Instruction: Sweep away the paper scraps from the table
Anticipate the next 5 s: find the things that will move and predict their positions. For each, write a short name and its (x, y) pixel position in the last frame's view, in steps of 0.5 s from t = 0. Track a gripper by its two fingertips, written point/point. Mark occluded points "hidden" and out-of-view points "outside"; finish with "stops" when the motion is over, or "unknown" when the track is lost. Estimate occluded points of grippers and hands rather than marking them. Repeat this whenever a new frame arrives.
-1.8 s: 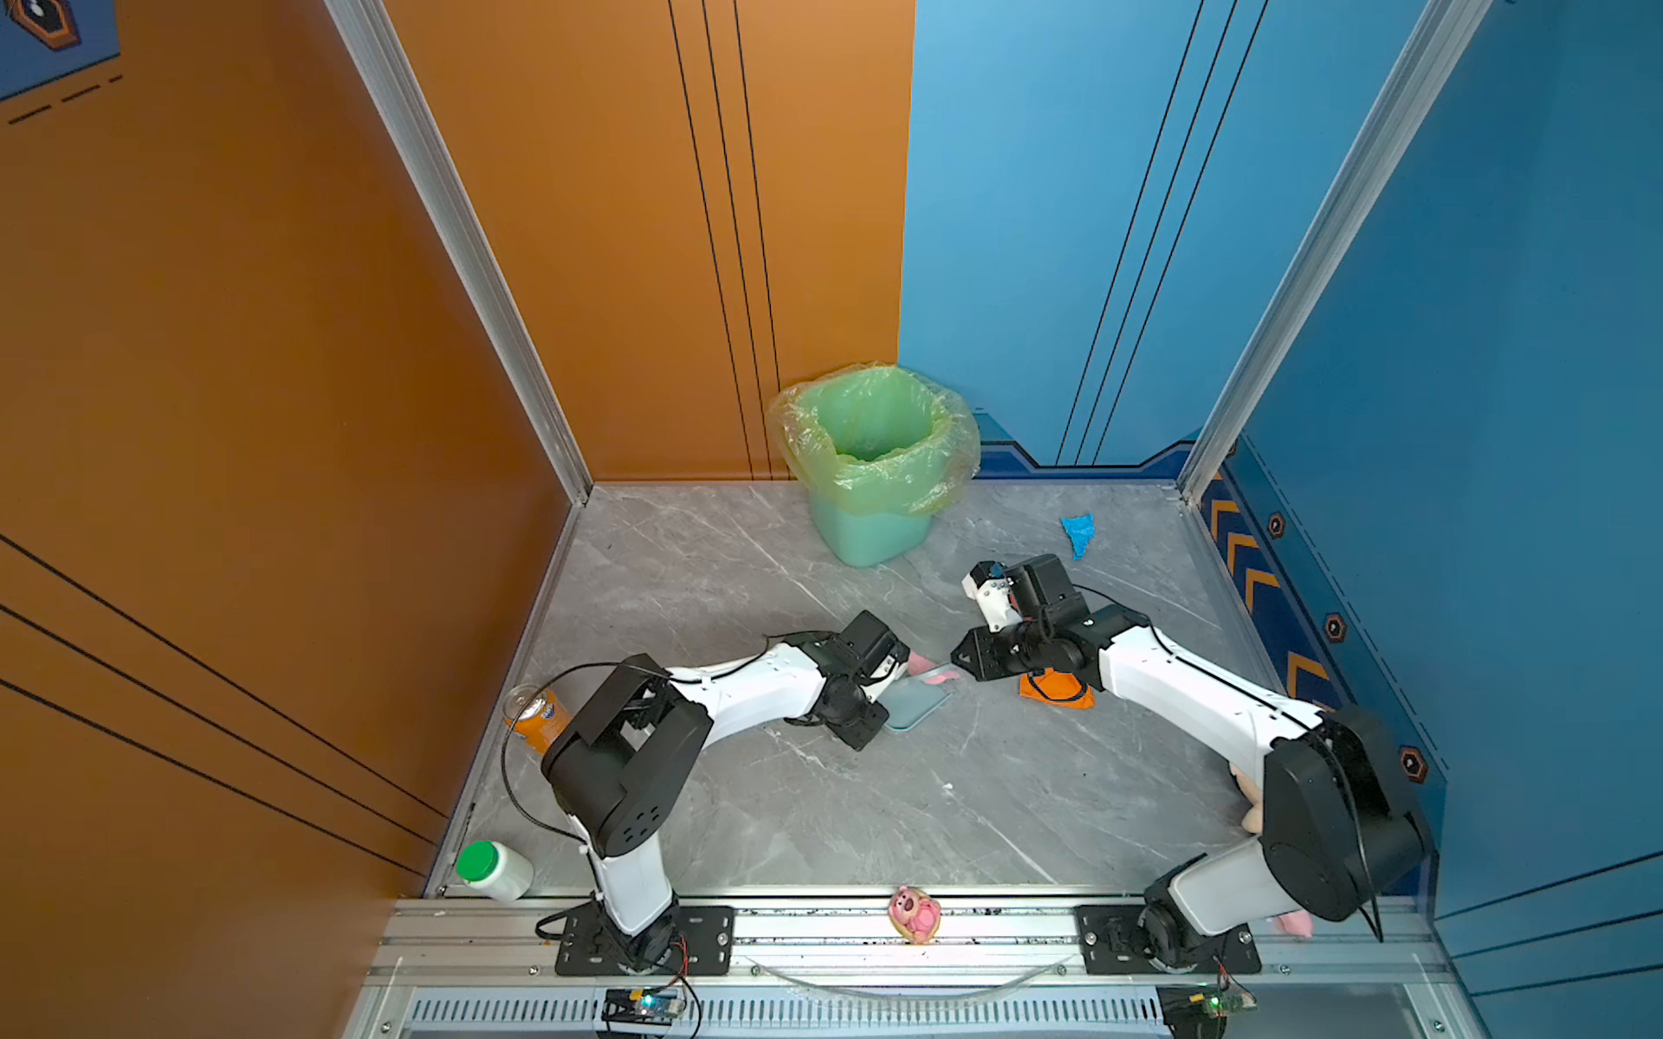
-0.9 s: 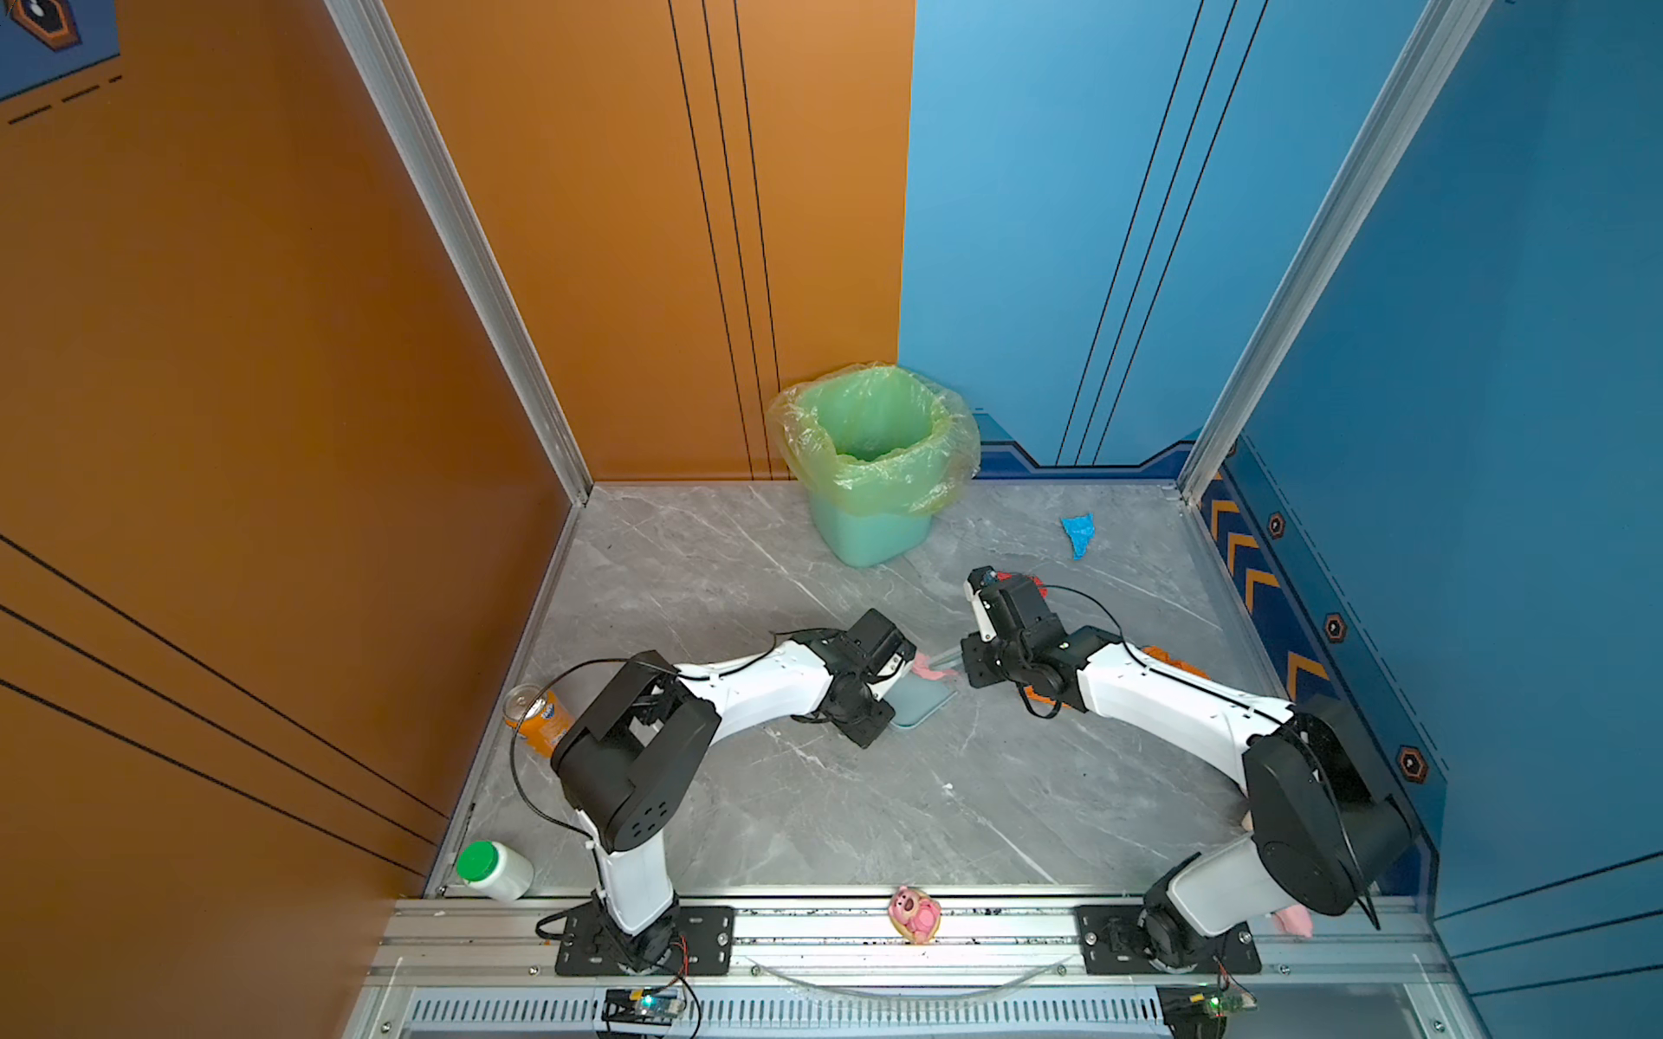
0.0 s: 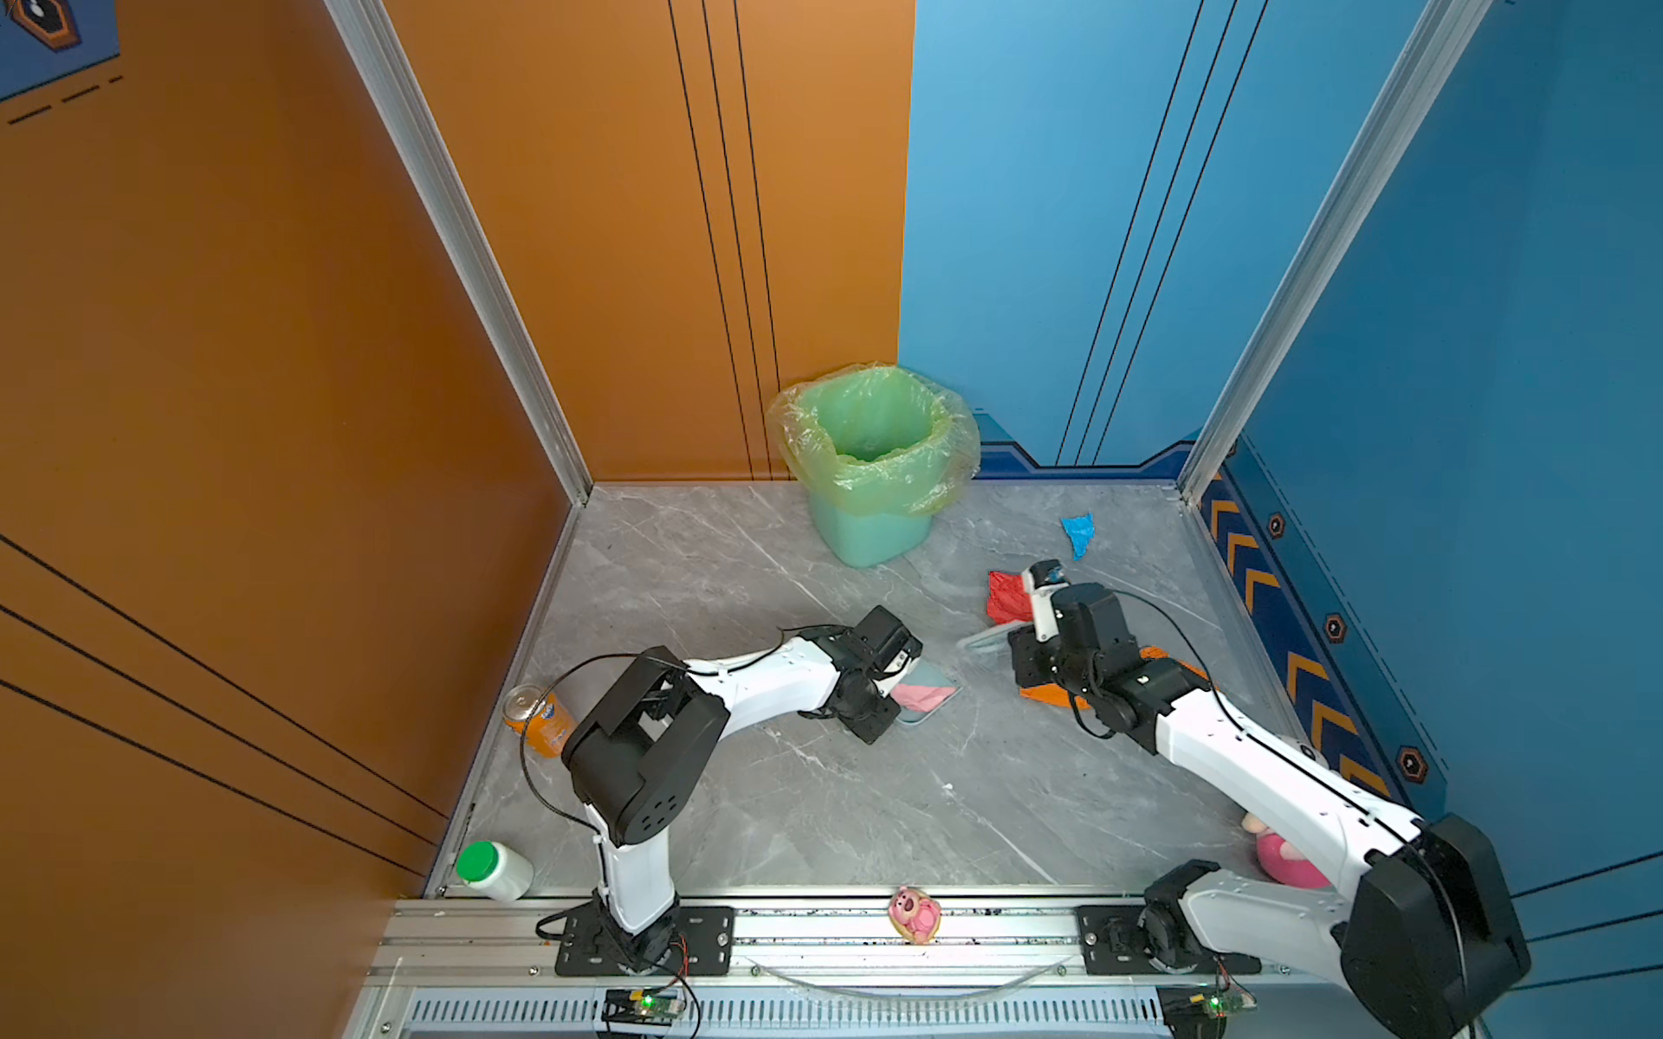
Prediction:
small pale blue brush: (998, 634) (1068, 592) (1005, 616) (978, 647) (963, 673) (966, 670) (996, 644) stops
red paper scrap: (1013, 597) (1013, 597) (968, 608) (948, 642) (937, 674) (932, 675) (941, 664) stops
robot's right gripper: (1012, 637)/(1023, 635) (1075, 588)/(1086, 591) (1009, 612)/(1020, 611) (986, 656)/(996, 653) (976, 673)/(985, 669) (976, 673)/(986, 668) (1013, 646)/(1023, 644) (1018, 636)/(1029, 636) (986, 648)/(996, 647) (1006, 632)/(1017, 631) (1010, 644)/(1021, 642)

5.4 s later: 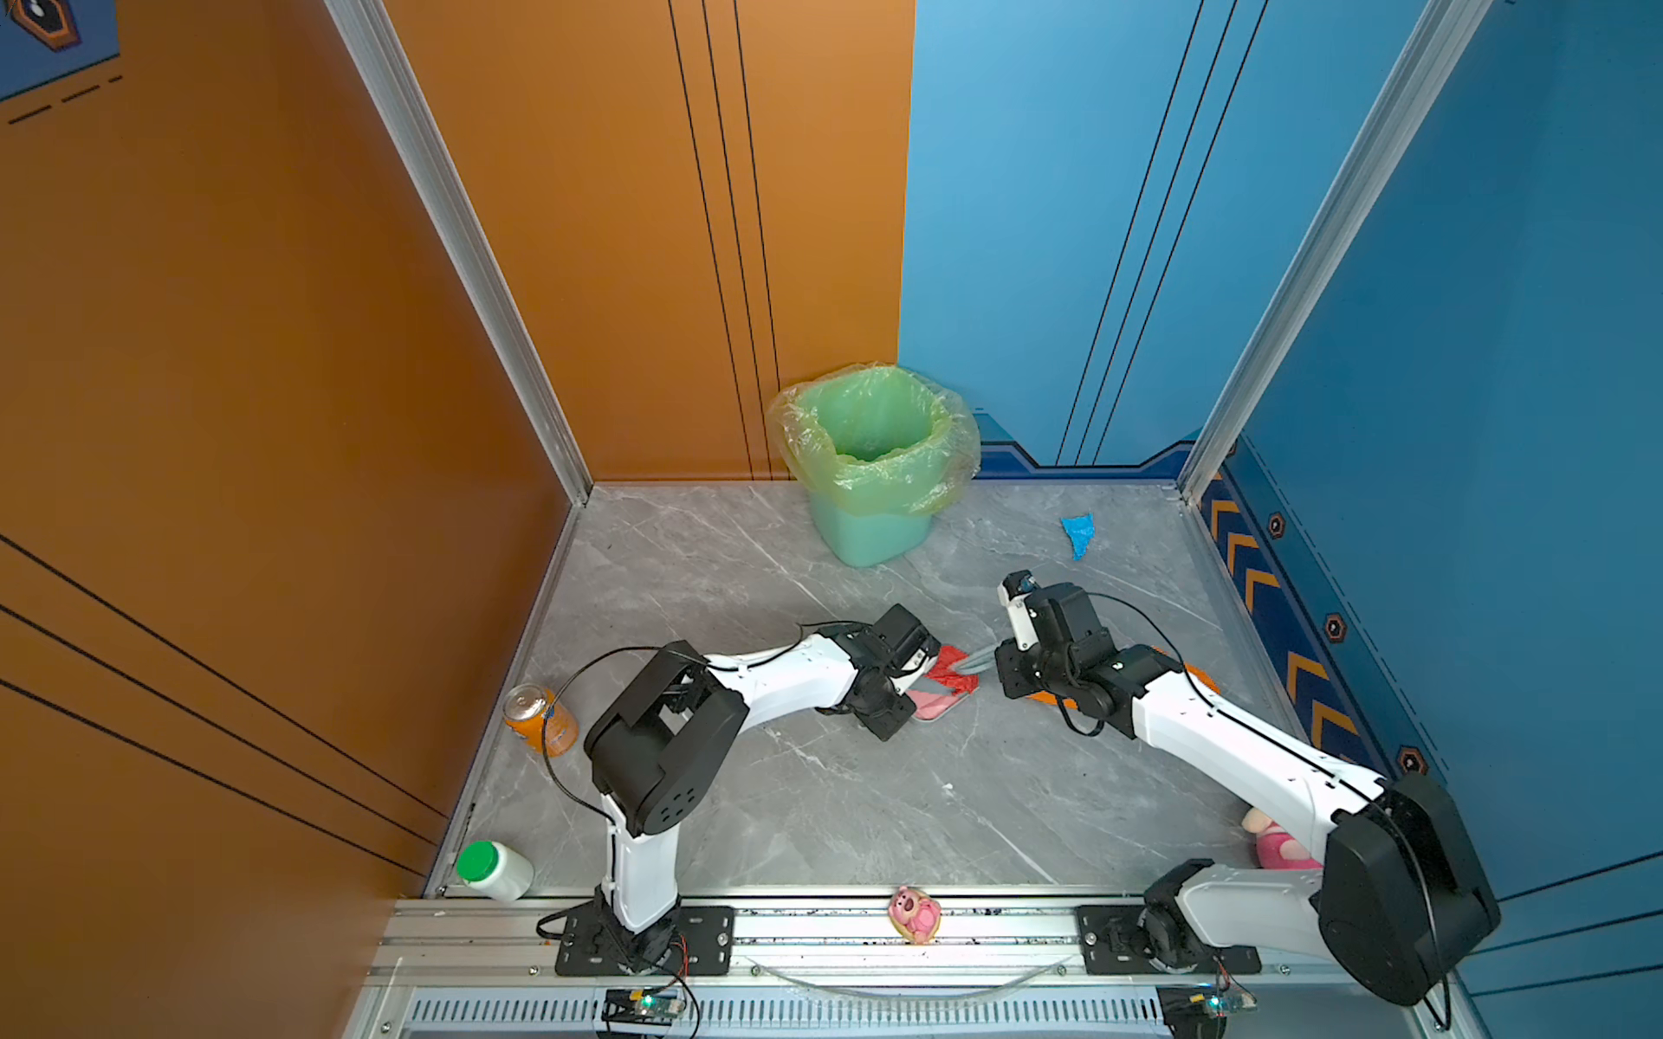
pale blue dustpan: (922, 686) (922, 683) (923, 682) (925, 676) (925, 665) (927, 641) (930, 605) (930, 582) (930, 567) (926, 535) (903, 496)
small pale blue brush: (987, 657) (964, 673) (983, 650) (1015, 633) (1043, 627) (1060, 626) stops
pink paper scrap: (933, 699) (933, 699) (934, 698) (935, 689) (934, 675) (934, 651) (935, 615) (935, 595) (935, 582) (931, 551) (907, 514)
red paper scrap: (951, 670) (943, 675) (948, 669) (950, 661) (950, 645) (950, 618) (953, 579) (958, 556) (961, 543) (957, 511) (933, 473)
robot's left gripper: (882, 711)/(892, 720) (884, 710)/(893, 720) (885, 710)/(894, 719) (886, 700)/(895, 709) (887, 685)/(897, 694) (887, 659)/(897, 667) (885, 628)/(895, 637) (886, 608)/(897, 617) (886, 593)/(897, 603) (877, 561)/(889, 571) (862, 528)/(874, 537)
robot's right gripper: (998, 656)/(1008, 653) (973, 670)/(983, 667) (999, 643)/(1009, 641) (1037, 639)/(1047, 638) (1065, 635)/(1076, 635) (1082, 633)/(1094, 634) stops

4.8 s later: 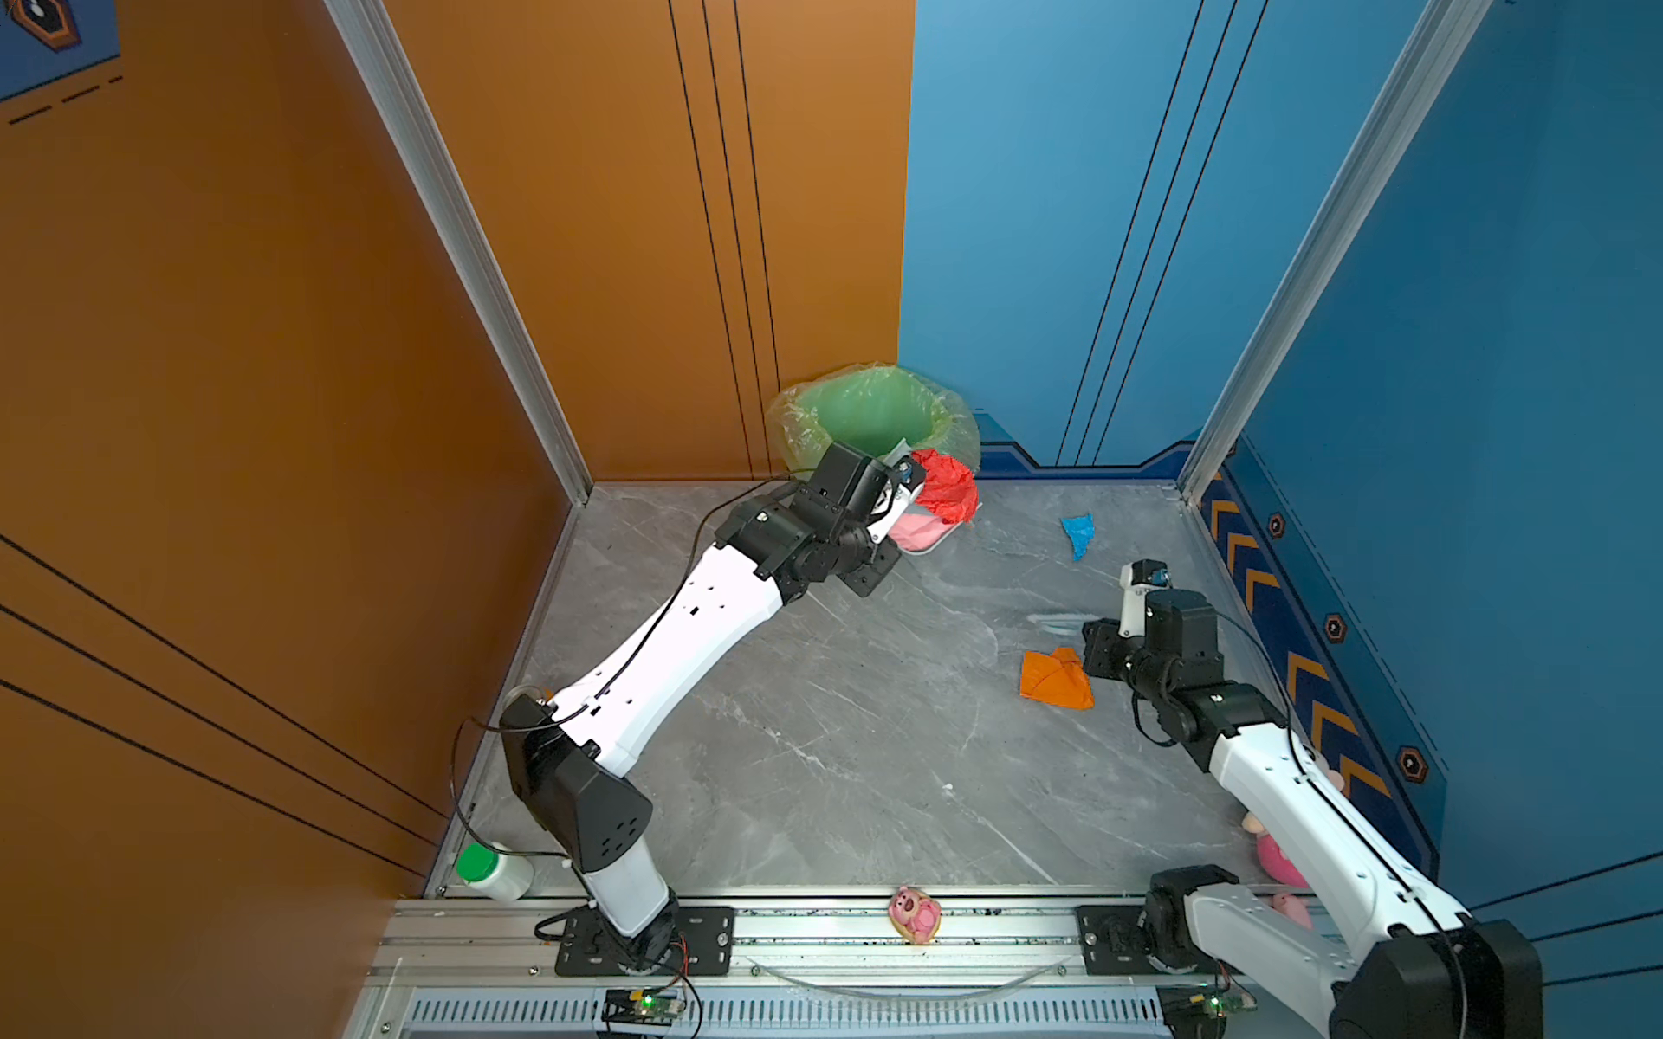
pale blue dustpan: (912, 512) (889, 473) (865, 439) (850, 414) (822, 390) (807, 378) (807, 371) (816, 368) (825, 367) stops
pink paper scrap: (917, 527) (891, 494) (870, 460) (859, 436) (833, 416) (822, 404) (827, 395) hidden hidden hidden hidden
red paper scrap: (943, 486) (917, 455) (889, 421) (873, 401) (842, 386) (829, 376) (835, 372) (848, 376) (861, 384) (874, 391) hidden
robot's left gripper: (866, 540)/(878, 550) (843, 510)/(855, 519) (821, 480)/(833, 488) (818, 459)/(830, 466) (773, 439)/(786, 446) (768, 427)/(780, 435) (771, 412)/(781, 421) (777, 404)/(785, 415) (789, 396)/(795, 408) stops

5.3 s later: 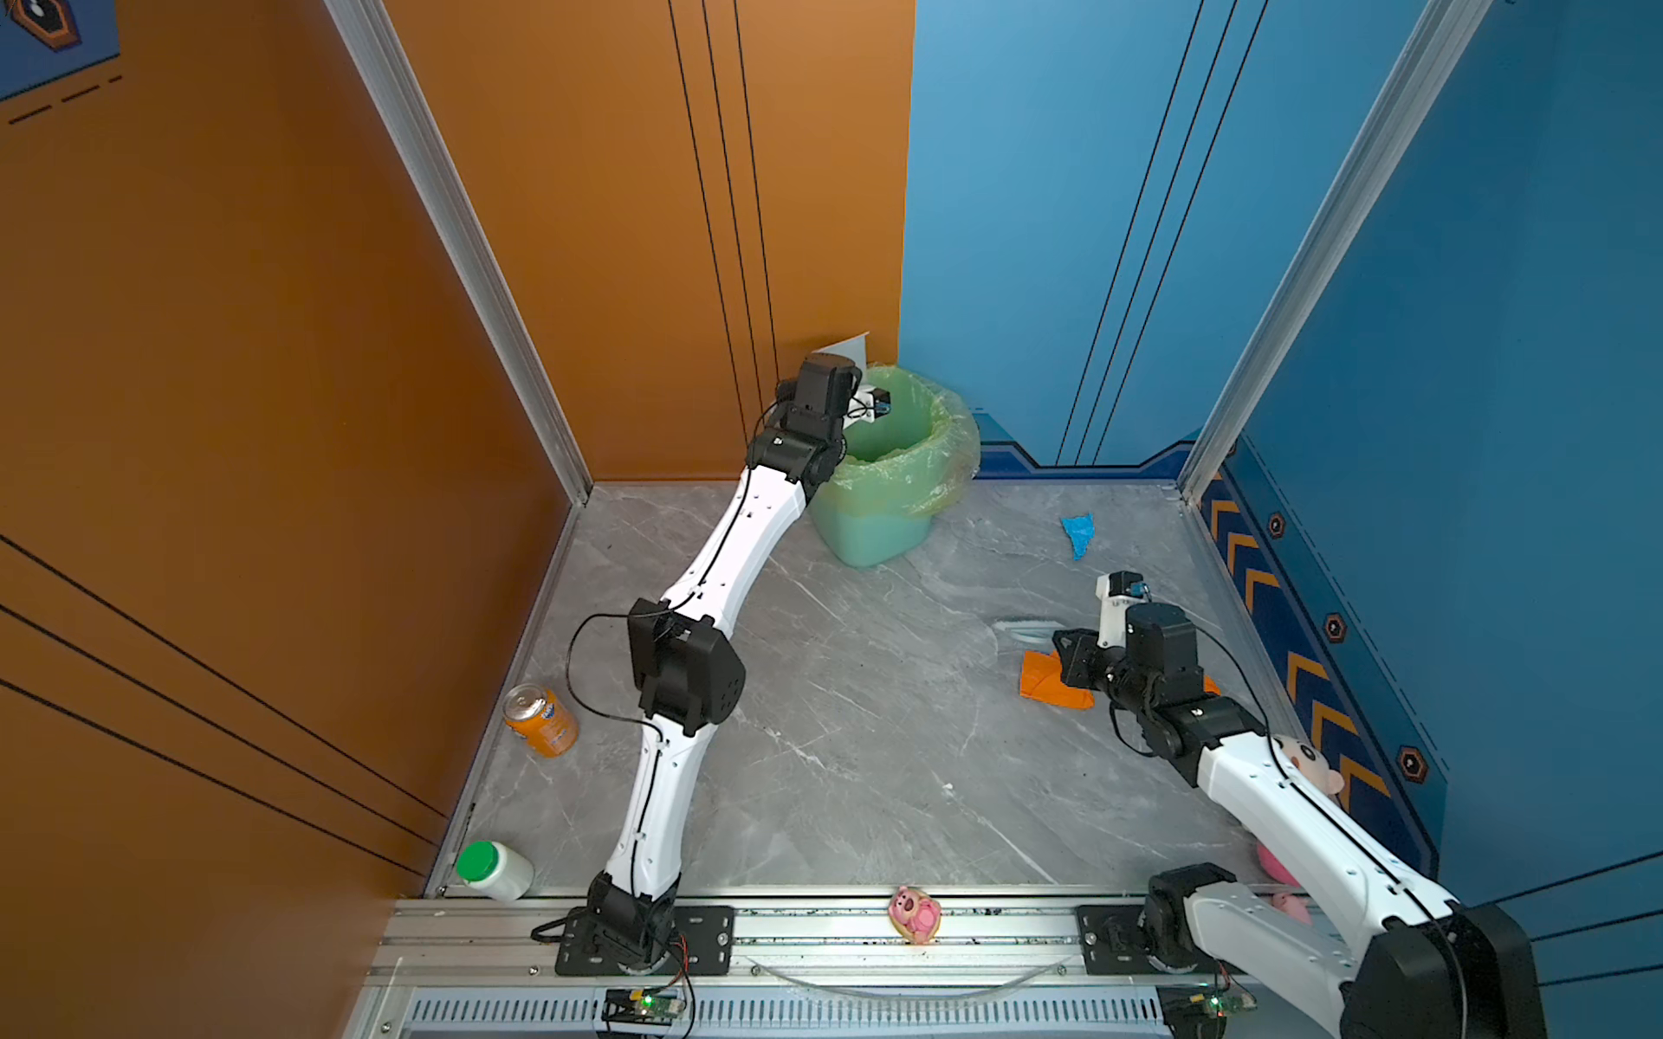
pale blue dustpan: (837, 371) (842, 364) (856, 369) (864, 368) (867, 340) (873, 342) (881, 364) (888, 414) (894, 507) (889, 569) (908, 617)
small pale blue brush: (1034, 629) (1034, 629) (1032, 632) (1032, 634) (1033, 629) (1046, 621) (1065, 615) (1068, 625) (1047, 660) (1037, 608) (1068, 585)
orange paper scrap: (1055, 678) (1055, 678) (1055, 678) (1055, 678) (1055, 678) (1055, 678) (1055, 678) (1053, 678) (1047, 678) (1037, 629) (1037, 618)
robot's left gripper: (791, 386)/(793, 399) (797, 366)/(797, 378) (809, 360)/(806, 372) (815, 352)/(810, 363) (816, 338)/(817, 351) (813, 353)/(820, 366) (841, 421)/(850, 431) (840, 458)/(852, 469) (845, 549)/(857, 559) (846, 614)/(858, 622) (868, 665)/(879, 673)
robot's right gripper: (1056, 637)/(1066, 638) (1054, 636)/(1063, 638) (1053, 642)/(1062, 643) (1052, 640)/(1062, 642) (1051, 638)/(1061, 640) (1075, 632)/(1086, 635) (1095, 619)/(1107, 622) (1079, 608)/(1091, 611) (1052, 653)/(1063, 655) (1036, 602)/(1047, 604) (1045, 567)/(1056, 568)

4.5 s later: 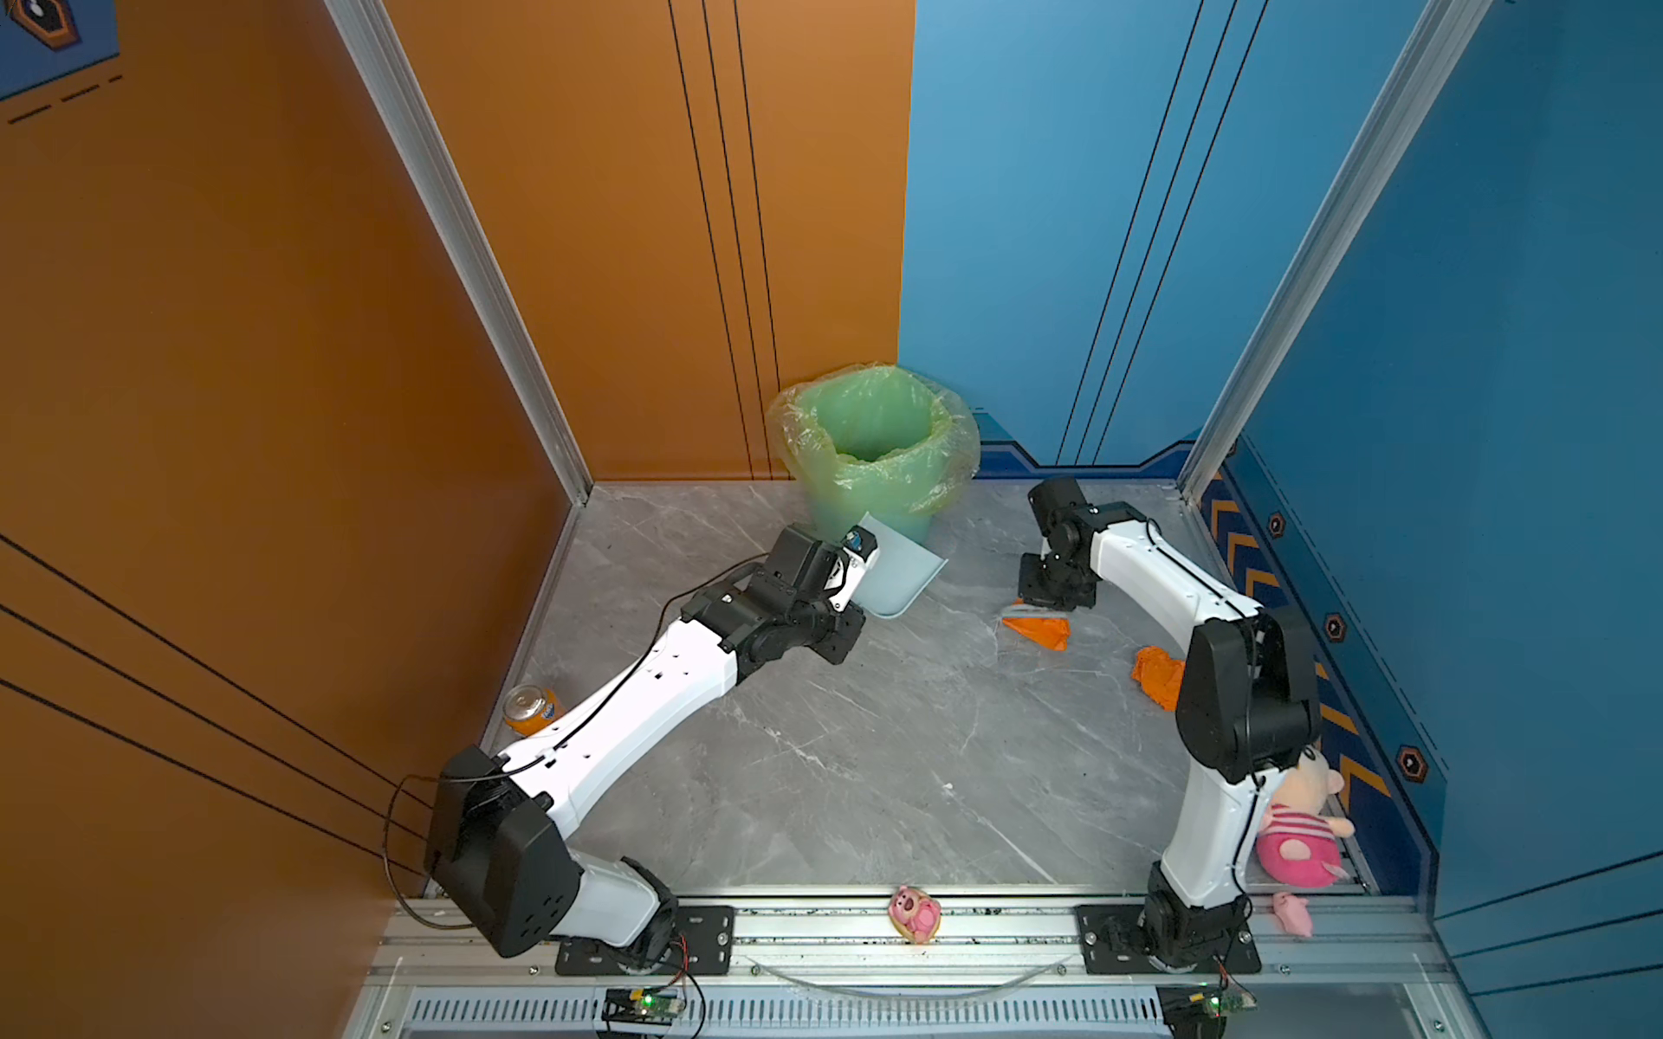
pale blue dustpan: (889, 569) (908, 617) (924, 656) (928, 670) stops
small pale blue brush: (1037, 608) (1068, 585) (1091, 575) (1080, 595) (1033, 611) (990, 629) (983, 630) (1083, 619) (1157, 644) (1124, 647) (1077, 608)
orange paper scrap: (1037, 629) (1037, 618) (1037, 610) (1033, 612) (1002, 628) (959, 657) (938, 678) stops
orange paper scrap: (1172, 678) (1172, 678) (1172, 678) (1172, 678) (1172, 678) (1172, 678) (1172, 678) (1172, 678) (1172, 678) hidden (1050, 618)
robot's left gripper: (846, 614)/(858, 622) (868, 665)/(879, 673) (881, 689)/(892, 696) (887, 698)/(898, 706) stops
robot's right gripper: (1036, 602)/(1047, 604) (1045, 567)/(1056, 568) (1104, 568)/(1115, 571) (1091, 583)/(1102, 586) (1041, 605)/(1052, 606) (976, 634)/(986, 634) (989, 624)/(999, 623) (1112, 592)/(1123, 596) (1170, 651)/(1181, 658) (1093, 646)/(1101, 654) (1053, 603)/(1062, 609)

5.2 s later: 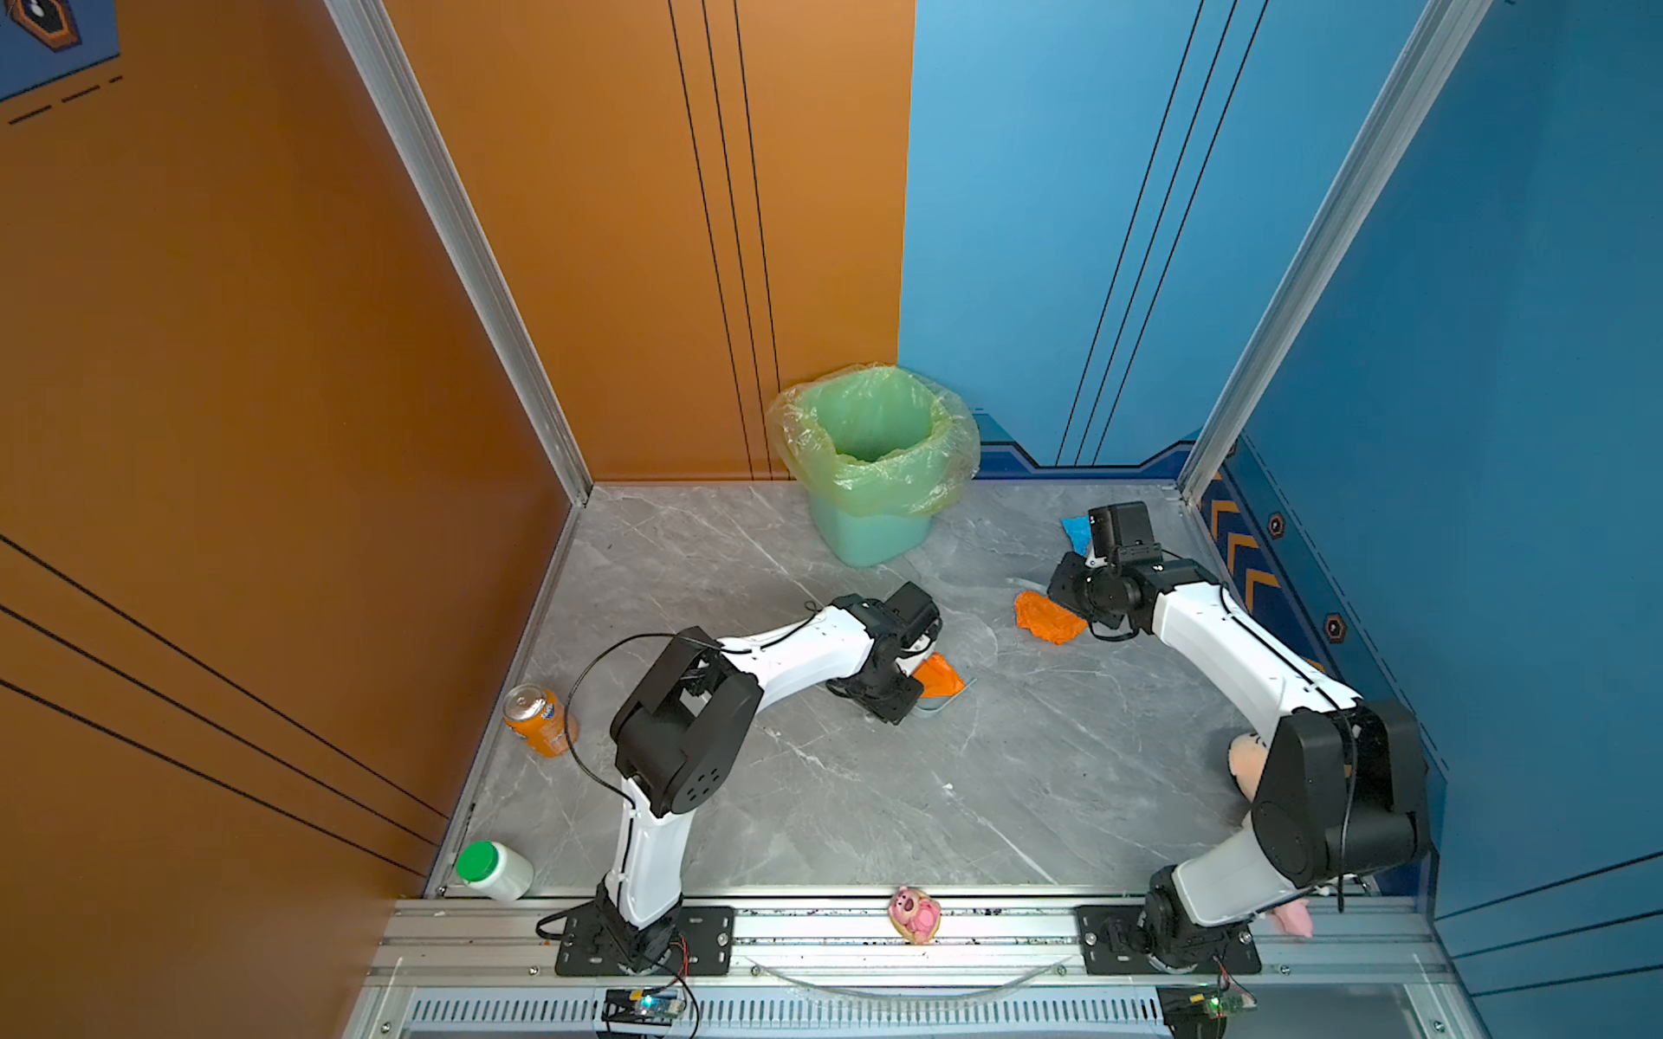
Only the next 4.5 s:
pale blue dustpan: (928, 681) (927, 679) (922, 673) (928, 639) (942, 576) (922, 498) (888, 438) (861, 392) (838, 354) (831, 343)
small pale blue brush: (1071, 597) (1078, 592) (1091, 592) (1103, 594) (1112, 593) (1112, 591) (1095, 593) (1071, 598) (1051, 603) (1045, 603)
orange paper scrap: (938, 678) (937, 677) (932, 670) (938, 635) (951, 571) (930, 490) (900, 431) (881, 392) (867, 372) (876, 429)
robot's left gripper: (885, 707)/(895, 715) (885, 707)/(895, 714) (882, 705)/(893, 712) (883, 679)/(894, 686) (893, 604)/(905, 613) (872, 530)/(885, 539) (833, 479)/(846, 486) (809, 439)/(821, 448) (797, 399)/(807, 409) (793, 376)/(799, 388)
robot's right gripper: (1056, 588)/(1066, 594) (1070, 585)/(1080, 590) (1084, 585)/(1095, 589) (1097, 591)/(1108, 595) (1108, 589)/(1118, 594) (1100, 583)/(1110, 588) (1093, 591)/(1102, 596) (1078, 593)/(1087, 598) (1060, 605)/(1069, 609) (1055, 604)/(1064, 608)

